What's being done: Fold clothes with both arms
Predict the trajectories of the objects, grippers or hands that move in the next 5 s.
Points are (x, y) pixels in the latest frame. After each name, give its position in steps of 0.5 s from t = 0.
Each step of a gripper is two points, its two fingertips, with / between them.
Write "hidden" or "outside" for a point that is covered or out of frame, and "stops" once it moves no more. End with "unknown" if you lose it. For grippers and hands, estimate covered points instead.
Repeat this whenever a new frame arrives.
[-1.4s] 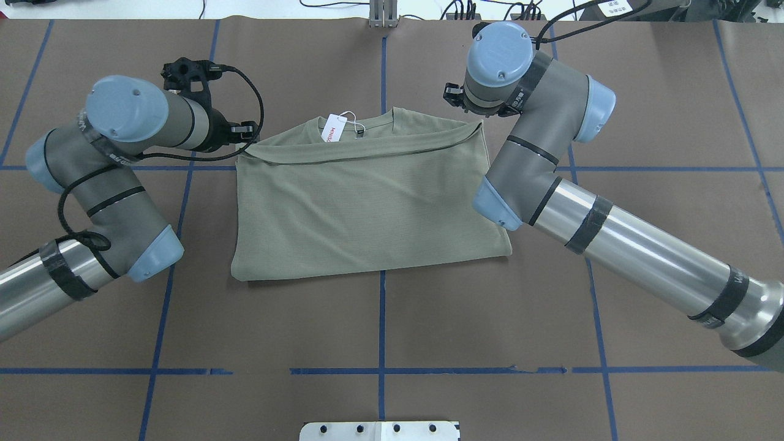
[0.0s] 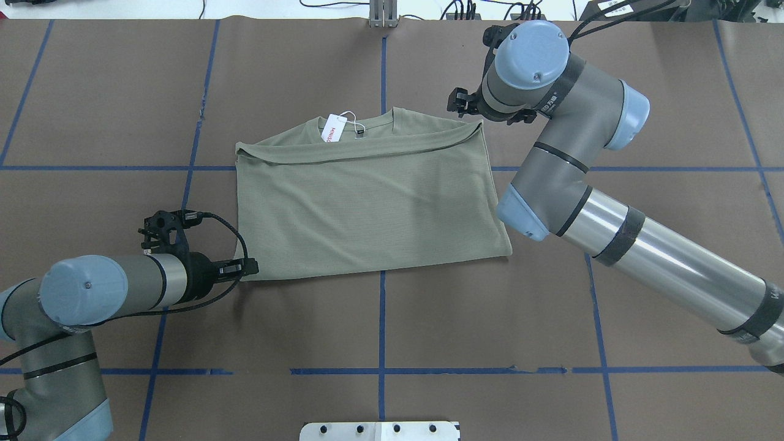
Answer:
olive green shirt: (369, 200) (364, 198) (360, 196) (348, 188) (329, 173) (309, 158) (296, 148) stops
robot's left gripper: (229, 271)/(258, 266) (240, 271)/(256, 266) (240, 261)/(241, 260) (197, 193)/(199, 192) (188, 98)/(190, 98) (185, 66)/(192, 66) (180, 73)/(215, 75) (183, 84)/(223, 85) (186, 89)/(225, 91) stops
robot's right gripper: (461, 113)/(505, 120) (461, 113)/(505, 120) (461, 112)/(505, 119) (460, 112)/(504, 119) (455, 115)/(500, 122) (437, 125)/(481, 132) (388, 127)/(429, 137) (379, 147)/(410, 154) (384, 160)/(411, 166) (387, 163)/(409, 168) (394, 165)/(396, 166)

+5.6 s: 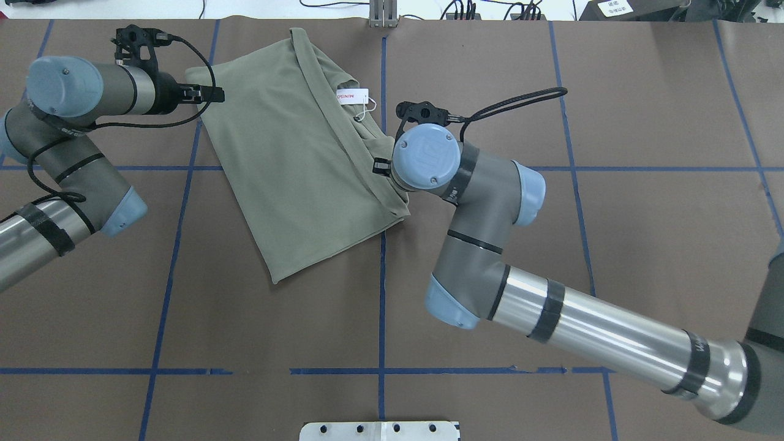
olive green shirt: (299, 154) (346, 204) (358, 219) (363, 224) stops
robot's right gripper: (403, 176)/(403, 176) (433, 256)/(434, 256) (439, 295)/(449, 296) (402, 272)/(451, 271) (391, 280)/(437, 271) (403, 287)/(436, 279) (409, 287)/(433, 281) (407, 289)/(429, 283) (410, 289)/(426, 285) (417, 286)/(417, 286) (442, 282)/(443, 282)

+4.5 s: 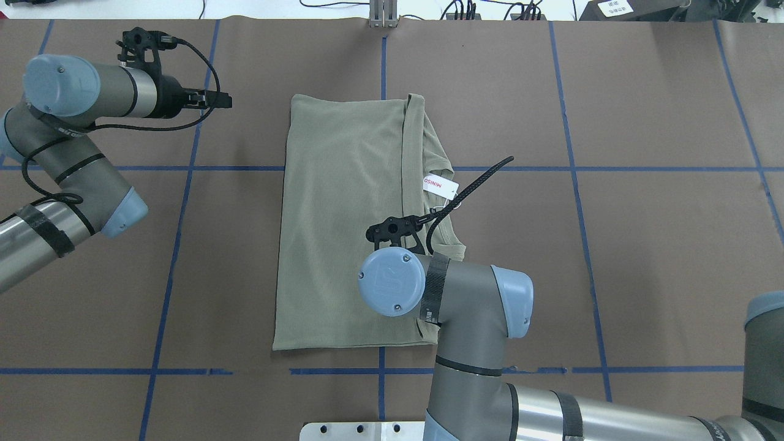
robot's left gripper: (193, 100)/(231, 102) (193, 100)/(231, 102) (193, 100)/(230, 102) (193, 101)/(230, 103) (191, 102)/(228, 104) (190, 103)/(227, 105) (189, 103)/(226, 105) (189, 103)/(226, 105) (189, 103)/(226, 105) (190, 103)/(227, 105) (197, 118)/(233, 116)
robot's right gripper: (417, 286)/(417, 286) (442, 282)/(442, 282) (477, 286)/(478, 286) (454, 289)/(483, 283) (425, 298)/(471, 286) (436, 299)/(458, 294) (439, 300)/(440, 300) (447, 298)/(447, 298) (480, 302)/(480, 302) (467, 302)/(484, 301) (430, 285)/(477, 290)

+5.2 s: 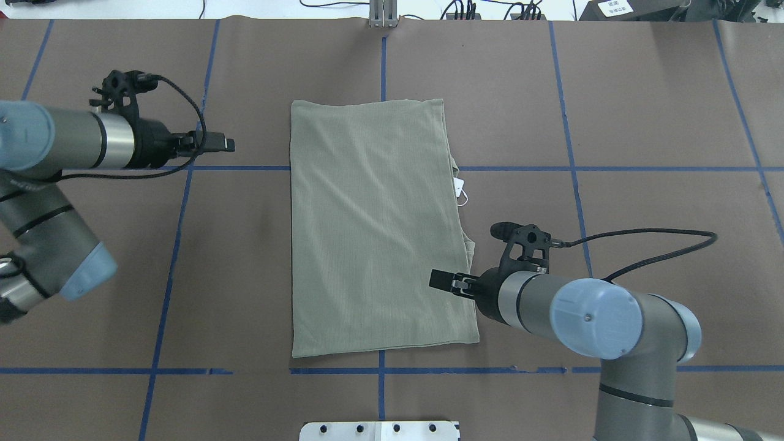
robot's left gripper: (199, 151)/(234, 147) (215, 256)/(250, 242) (258, 315)/(285, 289) (285, 333)/(309, 307) (288, 347)/(313, 322) (292, 353)/(318, 329) (303, 351)/(324, 329) (315, 338)/(317, 335) stops
robot's right gripper: (435, 279)/(479, 288) (460, 262)/(498, 280) (463, 255)/(500, 276) (464, 253)/(501, 274) (464, 253)/(501, 274) (464, 253)/(500, 274) (463, 254)/(500, 274) (457, 259)/(493, 282) (423, 291)/(460, 319) (422, 310)/(459, 338) (424, 310)/(456, 335)

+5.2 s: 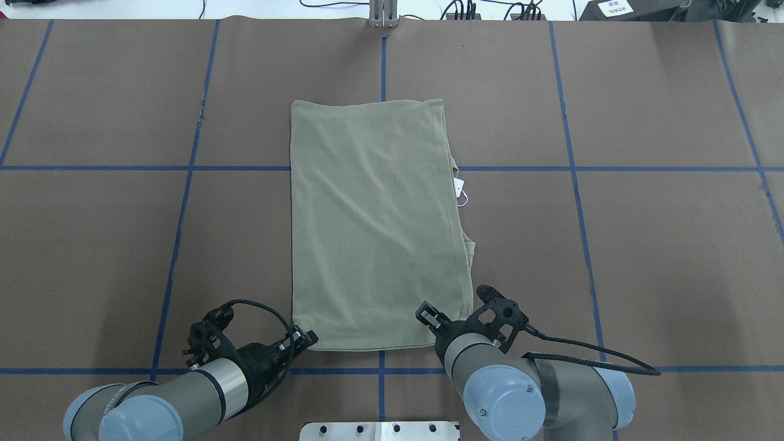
olive green shirt: (377, 229) (377, 228) (375, 242) (370, 259) (366, 262) (364, 253) (365, 248) (365, 245) (365, 243) stops
robot's left gripper: (314, 336)/(315, 335) (314, 336)/(315, 335) (305, 334)/(306, 333) (277, 357)/(279, 356) (290, 305)/(292, 304) (302, 236)/(304, 236) (283, 197)/(284, 196) (294, 193)/(295, 192) (297, 192)/(298, 192) (277, 186)/(305, 179) (256, 177)/(300, 170)
robot's right gripper: (424, 308)/(453, 332) (431, 314)/(434, 316) (429, 309)/(431, 311) (442, 324)/(445, 327) (429, 279)/(433, 282) (418, 240)/(421, 243) (416, 221)/(419, 223) (407, 204)/(410, 206) (409, 190)/(413, 193) (404, 171)/(431, 188) (381, 195)/(422, 216)

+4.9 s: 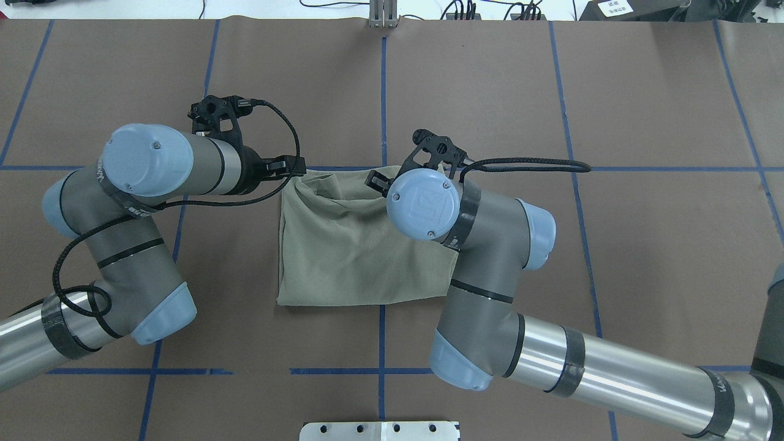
robot's left gripper: (257, 177)/(300, 171) (255, 177)/(299, 170) (255, 177)/(299, 171) (255, 178)/(299, 171) (254, 178)/(298, 171) (254, 178)/(297, 172) (251, 179)/(295, 173) (253, 182)/(296, 175) (274, 179)/(307, 164) (287, 169)/(307, 158) (287, 169)/(304, 160)
robot's right gripper: (384, 186)/(425, 208) (376, 198)/(418, 216) (389, 173)/(426, 191) (392, 173)/(422, 188) (395, 175)/(404, 180) (410, 171)/(410, 172) (427, 164)/(427, 164) (425, 158)/(433, 162) (410, 142)/(445, 155) (408, 140)/(452, 156) (410, 140)/(453, 156)

